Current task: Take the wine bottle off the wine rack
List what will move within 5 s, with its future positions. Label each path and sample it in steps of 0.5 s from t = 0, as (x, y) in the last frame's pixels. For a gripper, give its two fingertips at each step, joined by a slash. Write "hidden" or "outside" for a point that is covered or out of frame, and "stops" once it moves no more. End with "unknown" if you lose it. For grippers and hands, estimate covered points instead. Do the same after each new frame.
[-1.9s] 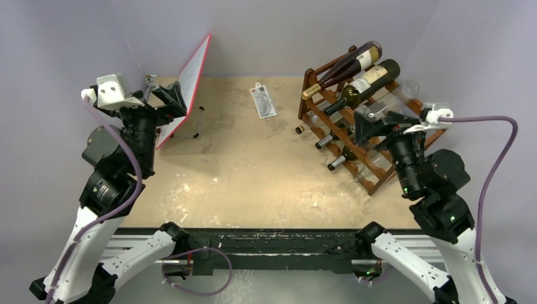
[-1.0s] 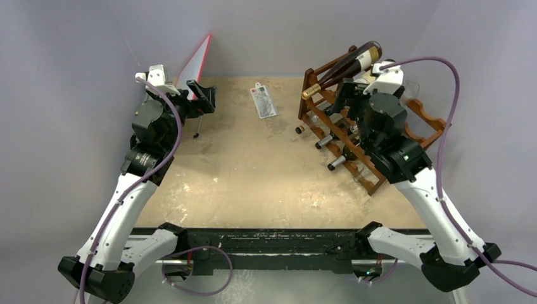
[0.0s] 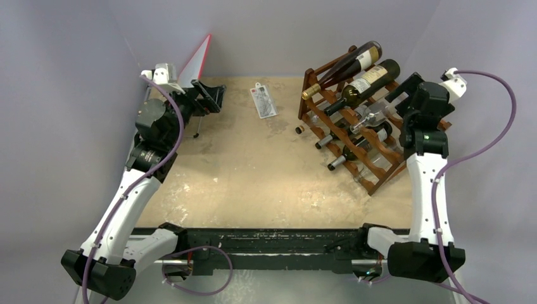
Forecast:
clear glass bottle: (385, 106) (385, 106) (385, 106) (385, 106) (385, 106) (373, 105) (339, 103) (304, 102) (277, 129) (270, 135) (268, 136)
robot's left gripper: (200, 87)/(224, 86) (201, 87)/(224, 86) (203, 88)/(226, 87) (204, 89)/(227, 87) (205, 89)/(228, 87) (206, 89)/(229, 88) (212, 92)/(233, 90) (208, 103)/(230, 98) (242, 126)/(254, 116) (252, 129)/(264, 119) (254, 128)/(262, 121)
robot's right gripper: (397, 91)/(419, 110) (390, 95)/(407, 115) (386, 94)/(398, 112) (380, 94)/(389, 111) (381, 98)/(385, 110) (383, 97)/(389, 109) (362, 82)/(375, 84) (296, 104)/(308, 96) (268, 136)/(278, 126) (260, 142)/(269, 131) (257, 144)/(266, 133)

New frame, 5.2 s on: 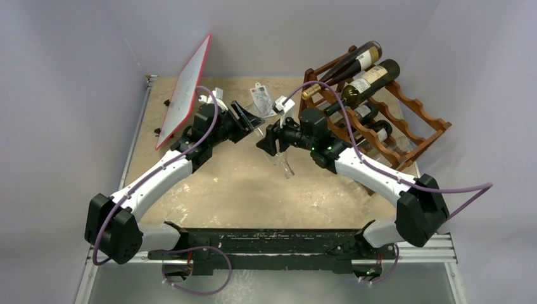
clear glass bottle: (267, 137) (269, 125) (272, 105) (274, 96) (273, 97) (272, 97) (272, 97) (276, 99) (278, 102) (274, 103) (270, 101)
robot's left gripper: (253, 128)/(262, 121) (253, 122)/(261, 113) (258, 100)/(259, 88) (259, 100)/(254, 87) (257, 101)/(251, 89) (257, 100)/(250, 88) (258, 100)/(250, 88) (259, 104)/(251, 92) (260, 119)/(253, 102) (252, 144)/(251, 128) (225, 114)/(241, 103)
robot's right gripper: (257, 143)/(267, 133) (266, 138)/(286, 124) (293, 144)/(314, 133) (290, 125)/(307, 116) (295, 110)/(306, 103) (288, 109)/(302, 99) (290, 104)/(298, 98) (291, 98)/(295, 95) (290, 88)/(295, 85) (281, 84)/(287, 83) (269, 75)/(277, 73)

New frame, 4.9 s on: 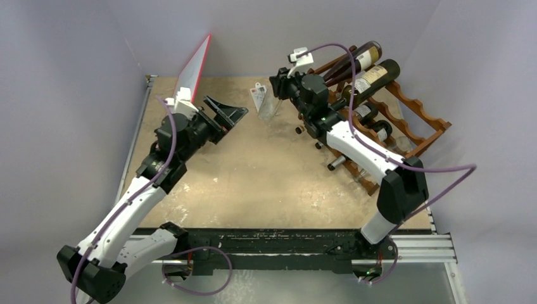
clear glass bottle: (271, 102) (259, 99) (247, 97) (241, 97) stops
robot's left gripper: (233, 123)/(246, 109) (169, 83)/(197, 74) (147, 102)/(174, 88) (144, 103)/(171, 89) (145, 103)/(173, 90) (149, 102)/(177, 89) (158, 101)/(186, 89) (164, 101)/(193, 90) (170, 101)/(198, 91) (172, 101)/(200, 92) (175, 101)/(203, 92)
robot's right gripper: (271, 77)/(279, 75) (257, 71)/(263, 69) (237, 74)/(244, 71) (231, 76)/(237, 73) (226, 79)/(243, 71) (232, 70)/(253, 60) (277, 109)/(302, 98) (355, 80)/(385, 87) (379, 73)/(400, 89) (371, 75)/(385, 94) (363, 74)/(372, 92)

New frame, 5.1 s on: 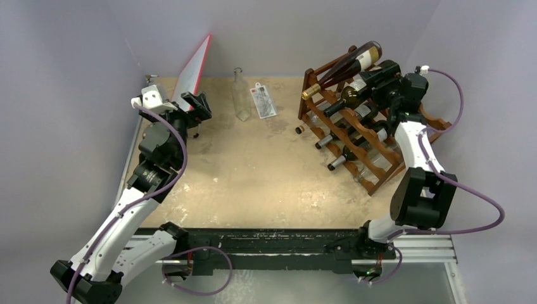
green wine bottle with white label: (366, 86) (367, 86) (367, 86) (366, 85) (357, 86) (319, 95) (297, 103) (281, 109) (268, 125) (263, 150) (270, 166)
robot's left gripper: (175, 101)/(203, 92) (175, 101)/(203, 92) (176, 101)/(204, 92) (184, 100)/(211, 93) (246, 100)/(265, 101) (279, 128)/(291, 130) (274, 149)/(282, 149) (267, 154)/(275, 154) (263, 162)/(266, 161) (245, 180)/(250, 178) (244, 180)/(249, 178)
robot's right gripper: (362, 74)/(370, 92) (364, 75)/(368, 91) (367, 74)/(370, 91) (365, 75)/(369, 89) (353, 71)/(360, 82) (310, 84)/(318, 92) (288, 91)/(296, 98) (273, 98)/(280, 106) (268, 107)/(275, 115) (263, 118)/(275, 126) (259, 126)/(274, 122)

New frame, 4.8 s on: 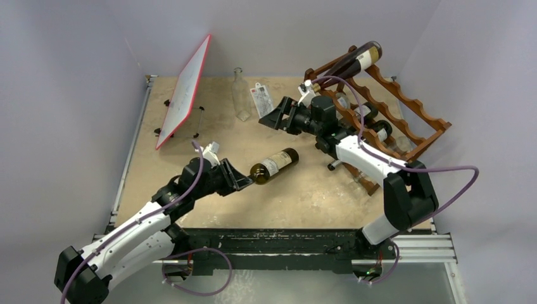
green wine bottle with white label: (271, 167) (269, 164) (268, 163) (266, 163) (264, 163) (264, 163) (263, 164) (261, 166) (260, 166) (259, 165) (257, 162)
robot's left gripper: (246, 183)/(251, 180) (244, 177)/(249, 175) (242, 177)/(247, 175) (240, 177)/(245, 175) (239, 177)/(244, 175) (238, 178)/(244, 175) (230, 179)/(243, 173) (213, 164)/(232, 158) (212, 159)/(231, 149) (226, 154)/(236, 146) (227, 147)/(232, 143)
robot's right gripper: (260, 121)/(274, 125) (261, 139)/(276, 120) (252, 173)/(255, 146) (253, 177)/(252, 150) (254, 181)/(251, 155) (247, 180)/(244, 157) (245, 179)/(244, 158) (239, 175)/(243, 153) (239, 169)/(246, 149) stops

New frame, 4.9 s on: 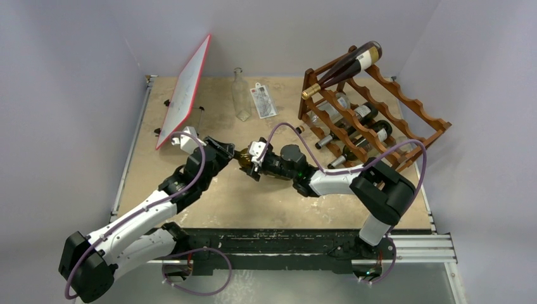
green wine bottle with white label: (258, 164) (255, 158) (245, 136) (235, 113) (223, 113) stops
robot's left gripper: (226, 150)/(232, 145) (226, 139)/(232, 135) (220, 110)/(227, 108) (223, 80)/(232, 80) (219, 83)/(227, 83) (215, 81)/(229, 81) (208, 77)/(231, 76) (182, 64)/(214, 59) (191, 80)/(220, 76) (196, 81)/(226, 77) (176, 93)/(207, 84)
robot's right gripper: (240, 167)/(247, 147) (239, 162)/(250, 139) (256, 151)/(272, 128) (268, 146)/(287, 126) (273, 146)/(292, 124) (274, 147)/(294, 126) (276, 148)/(296, 127) (296, 139)/(320, 119) (294, 133)/(317, 114) (275, 142)/(296, 127) (278, 149)/(297, 138)

